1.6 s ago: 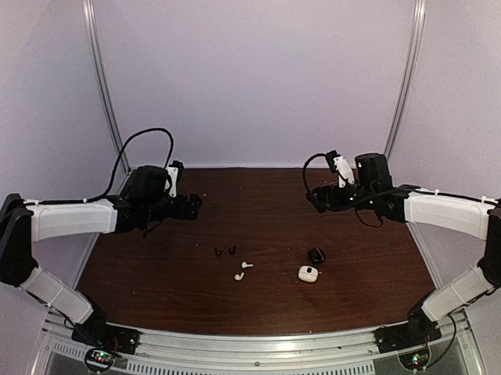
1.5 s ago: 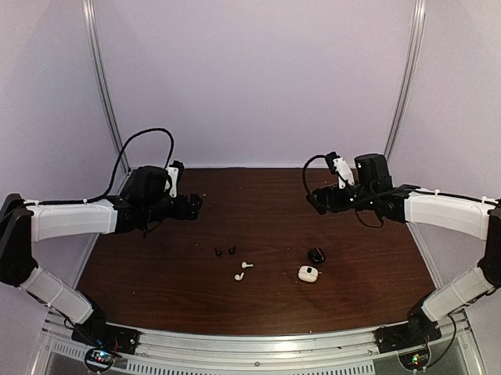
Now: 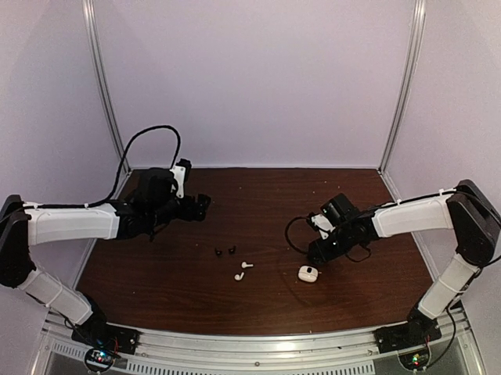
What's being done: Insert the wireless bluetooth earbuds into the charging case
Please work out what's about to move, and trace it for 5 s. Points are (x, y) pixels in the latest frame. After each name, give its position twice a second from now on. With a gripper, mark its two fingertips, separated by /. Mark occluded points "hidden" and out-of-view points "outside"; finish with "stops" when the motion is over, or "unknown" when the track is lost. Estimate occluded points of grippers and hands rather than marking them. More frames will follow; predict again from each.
black charging case: (316, 255) (301, 245) (287, 236) hidden hidden hidden hidden hidden (258, 221) (258, 208) (261, 205)
robot's left gripper: (182, 194)/(210, 200) (184, 196)/(211, 202) (205, 201)/(226, 208) (225, 213)/(233, 219) (247, 238)/(250, 245) (252, 243)/(255, 248) (256, 249)/(258, 251) (257, 243)/(259, 246) (252, 218)/(252, 224) (253, 203)/(252, 210) (257, 205)/(256, 212)
robot's right gripper: (309, 259)/(322, 253) (311, 259)/(322, 254) (281, 242)/(289, 230) (260, 255)/(264, 235) (259, 260)/(262, 241) (259, 260)/(262, 240) (260, 259)/(263, 240) (266, 256)/(276, 224) (288, 231)/(305, 199) (279, 229)/(282, 209) (271, 220)/(272, 206)

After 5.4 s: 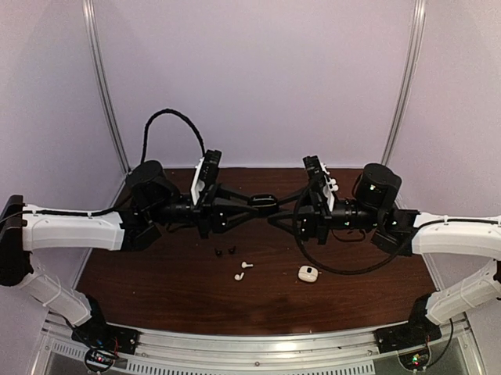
black charging case: (264, 205) (265, 201) (266, 198) (268, 199) (267, 199) (268, 206) (269, 212) stops
robot's left gripper: (259, 204)/(258, 211) (261, 202)/(260, 209) (261, 197)/(260, 204) (263, 199)/(262, 206) (263, 196)/(262, 206) (255, 191)/(256, 207) (259, 202)/(259, 215) (262, 208)/(262, 215) (263, 207)/(262, 214) stops

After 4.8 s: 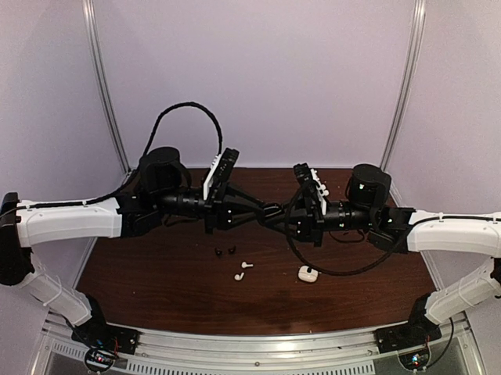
black charging case: (272, 214) (272, 215) (270, 215) (269, 215) (278, 215) (288, 214) (291, 214) (294, 213) (297, 212) stops
robot's left gripper: (264, 207)/(264, 213) (264, 202)/(264, 214) (264, 202)/(265, 212) (254, 185)/(258, 195) (231, 188)/(238, 194) (216, 227)/(226, 234) (224, 249)/(231, 255) (226, 256)/(232, 261) (223, 249)/(232, 256) (226, 245)/(234, 252) (228, 246)/(231, 249)
robot's right gripper: (266, 224)/(266, 216) (266, 224)/(266, 217) (266, 224)/(266, 217) (266, 230)/(265, 222) (277, 226)/(277, 219) (286, 227)/(286, 220) (289, 228)/(290, 222) (292, 226)/(293, 220) (294, 225)/(295, 219) stops

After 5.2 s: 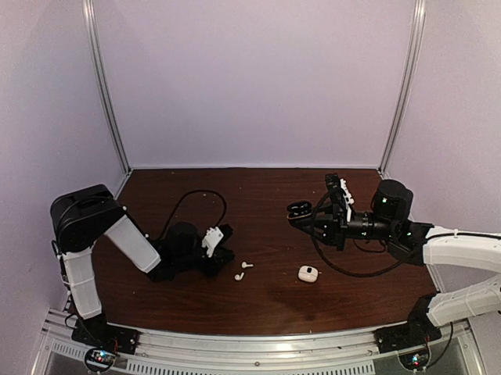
robot's left gripper: (231, 253)/(233, 257) (233, 267)/(235, 274) (217, 254)/(224, 263) (222, 245)/(228, 253) (229, 240)/(235, 247) (232, 259)/(237, 266) (232, 263)/(236, 269) (232, 264)/(234, 268) (227, 218)/(230, 221) (221, 178)/(224, 183) (240, 183)/(242, 190)
robot's right gripper: (296, 224)/(297, 218) (297, 223)/(298, 217) (298, 225)/(299, 219) (299, 224)/(300, 218) (299, 226)/(300, 220) (299, 226)/(300, 220) (299, 225)/(300, 220) (299, 226)/(300, 220) (303, 222)/(304, 215) (300, 216)/(301, 207) (285, 216)/(286, 206)

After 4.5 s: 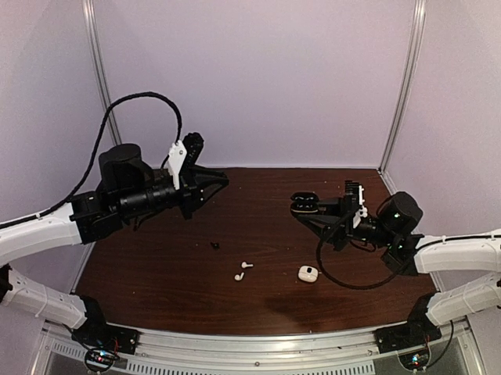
black charging case: (305, 204) (290, 207) (275, 209) (277, 213) (276, 215) (276, 215) (276, 215) (276, 214) (277, 214) (278, 211) (280, 205)
robot's left gripper: (223, 176)/(227, 181) (243, 185)/(245, 192) (264, 201)/(266, 209) (269, 207)/(270, 215) (275, 210)/(276, 218) (281, 211)/(281, 219) (284, 209)/(285, 217) (284, 209)/(285, 217) (283, 209)/(285, 216) (279, 204)/(281, 216) (266, 198)/(272, 215)
robot's right gripper: (298, 216)/(299, 207) (282, 217)/(283, 207) (268, 221)/(271, 211) (271, 223)/(273, 213) (269, 225)/(272, 215) (268, 226)/(270, 216) (267, 227)/(270, 217) (268, 227)/(270, 216) (269, 227)/(271, 216) (271, 225)/(274, 214) (273, 216)/(276, 208)

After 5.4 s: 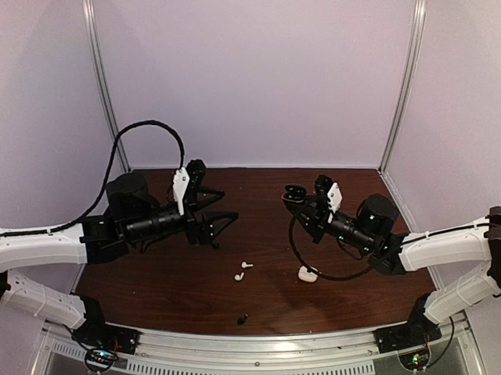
black charging case: (294, 195) (302, 196) (308, 196) (310, 195) (312, 195) (312, 194) (313, 194) (313, 195) (315, 195) (319, 191) (323, 188)
black earbud: (242, 320) (242, 320) (242, 320) (245, 315) (243, 297) (241, 291) (240, 288) hidden hidden hidden hidden
robot's left gripper: (223, 194)/(237, 214) (225, 283)/(231, 300) (228, 313)/(232, 330) (240, 309)/(243, 320) (240, 295)/(243, 301) (231, 284)/(236, 292) (236, 282)/(241, 288) (257, 278)/(263, 286) (260, 270)/(265, 277) (257, 284)/(259, 288) (231, 292)/(235, 300)
robot's right gripper: (288, 205)/(292, 199) (297, 204)/(301, 198) (302, 204)/(307, 199) (304, 204)/(309, 199) (305, 204)/(309, 199) (305, 204)/(309, 199) (306, 203)/(310, 198) (307, 203)/(311, 198) (307, 204)/(312, 199) (312, 199)/(317, 194) (315, 197)/(320, 192)

